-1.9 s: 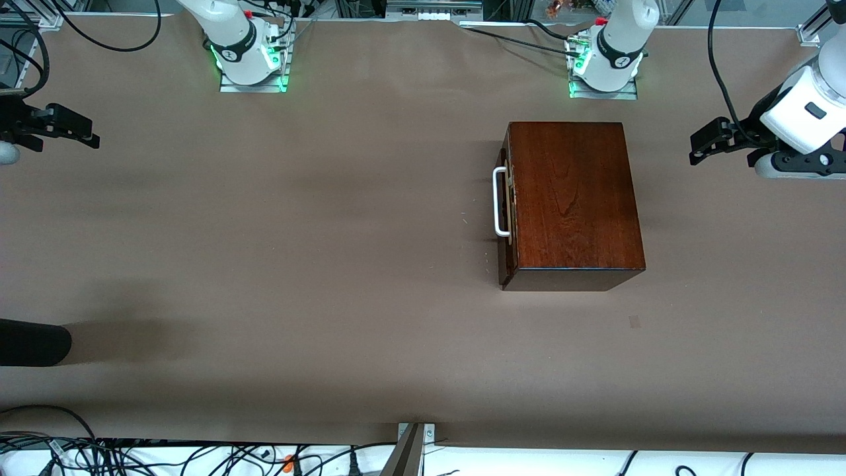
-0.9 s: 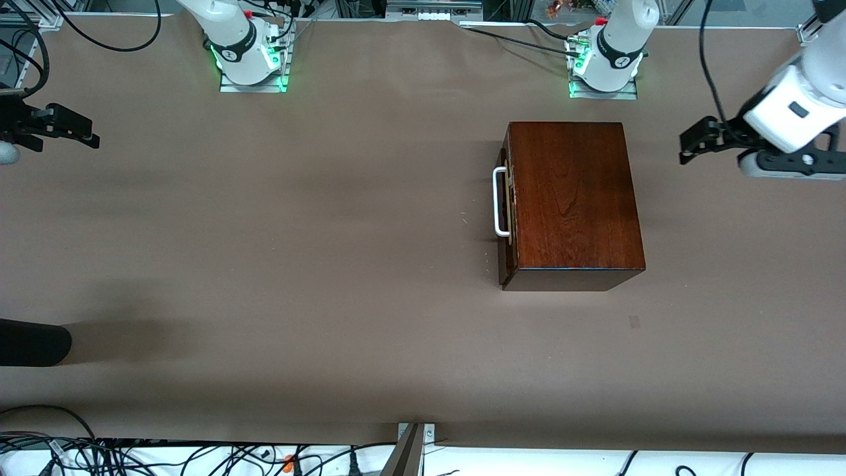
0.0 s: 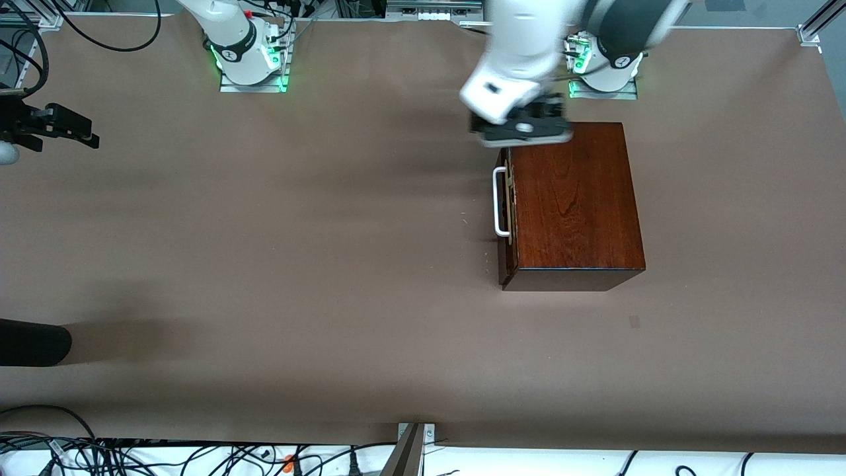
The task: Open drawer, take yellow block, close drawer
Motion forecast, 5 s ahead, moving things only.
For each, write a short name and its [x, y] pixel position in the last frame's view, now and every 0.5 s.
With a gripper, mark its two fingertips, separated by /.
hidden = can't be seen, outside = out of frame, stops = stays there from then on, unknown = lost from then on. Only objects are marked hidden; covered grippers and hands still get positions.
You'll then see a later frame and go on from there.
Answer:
wooden drawer with white handle: [563, 205] [563, 205] [563, 205] [563, 205] [563, 205] [563, 205] [563, 205] [558, 205] [547, 205] [530, 205] [510, 205]
robot's left gripper: [487, 138]/[536, 135] [458, 158]/[502, 154] [462, 181]/[503, 177] [463, 196]/[501, 193] [466, 201]/[504, 198] [463, 204]/[500, 201] [461, 205]/[498, 201] [455, 205]/[492, 201] [444, 204]/[480, 201] [427, 204]/[463, 200] [412, 204]/[448, 201]

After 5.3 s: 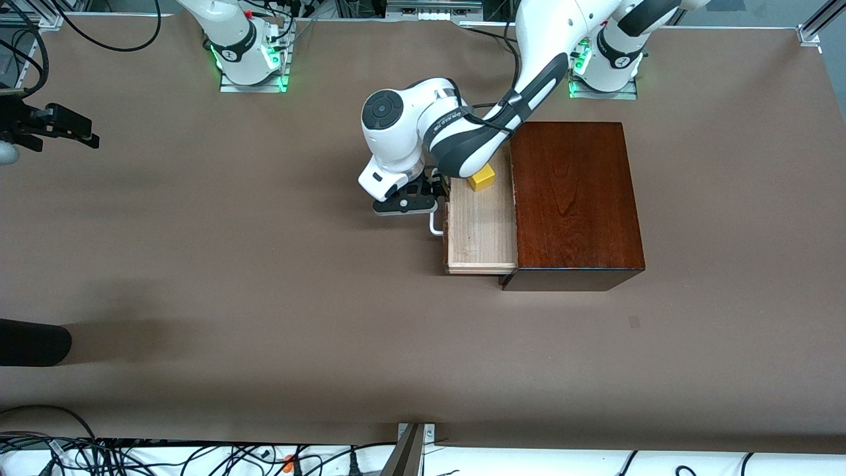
robot's left gripper: [397, 202]/[434, 200] [390, 203]/[427, 201] [379, 201]/[416, 200] [397, 204]/[439, 199] [494, 210]/[541, 202] [621, 186]/[673, 186] [700, 163]/[754, 168] stops
robot's right gripper: [42, 146]/[94, 143] [42, 146]/[95, 143] [42, 146]/[95, 143] [42, 146]/[95, 143] [58, 151]/[109, 147] [170, 173]/[217, 174] [288, 149]/[329, 167] [402, 127]/[429, 157] [450, 146]/[473, 174] [458, 160]/[480, 186] [459, 163]/[480, 188]

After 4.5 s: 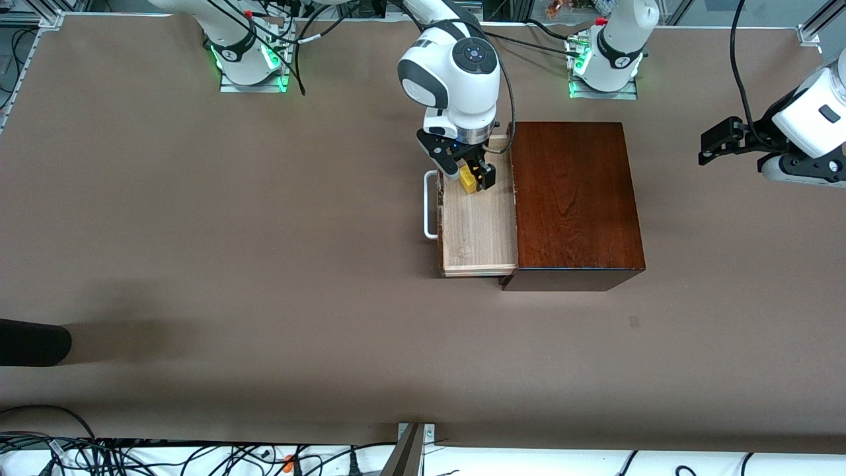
yellow block: [471, 177] [463, 175] [456, 173] [446, 171] [364, 196] [282, 222] [238, 238] [238, 243] stops
robot's left gripper: [702, 160]/[757, 166] [703, 161]/[758, 167] [703, 161]/[758, 167] [703, 161]/[759, 168] [656, 157]/[710, 169] [571, 150]/[618, 172] [473, 141]/[497, 180] [432, 141]/[426, 180] [433, 175]/[425, 210] stops
robot's right gripper: [458, 161]/[480, 187] [458, 163]/[480, 188] [465, 171]/[478, 186] [439, 163]/[456, 180] [325, 195]/[348, 208] [230, 229]/[254, 233] [227, 243]/[248, 244] [228, 247]/[249, 246] [222, 248]/[243, 247] [208, 249]/[244, 247] [147, 222]/[190, 221]

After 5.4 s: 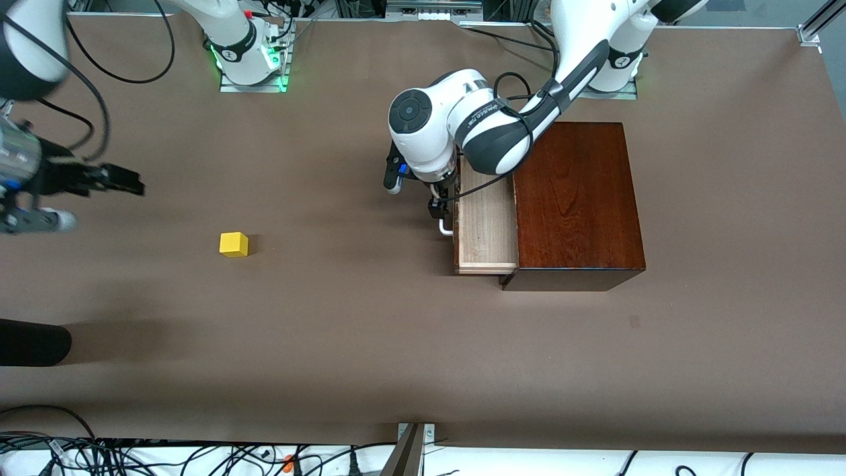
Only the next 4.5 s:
wooden drawer with white handle: [509, 205] [520, 205] [549, 205] [554, 205] [560, 205] stops
robot's left gripper: [452, 176]/[445, 212] [463, 176]/[460, 213] [491, 178]/[489, 215] [504, 179]/[504, 215] [506, 180]/[507, 217] [477, 167]/[486, 201] [461, 159]/[495, 181] [534, 175]/[586, 184] [595, 163]/[650, 165] [675, 173]/[729, 175]
robot's right gripper: [90, 191]/[140, 190] [49, 166]/[100, 165] [53, 165]/[104, 161] [44, 150]/[96, 146] [43, 148]/[95, 144] [43, 147]/[95, 143] stops

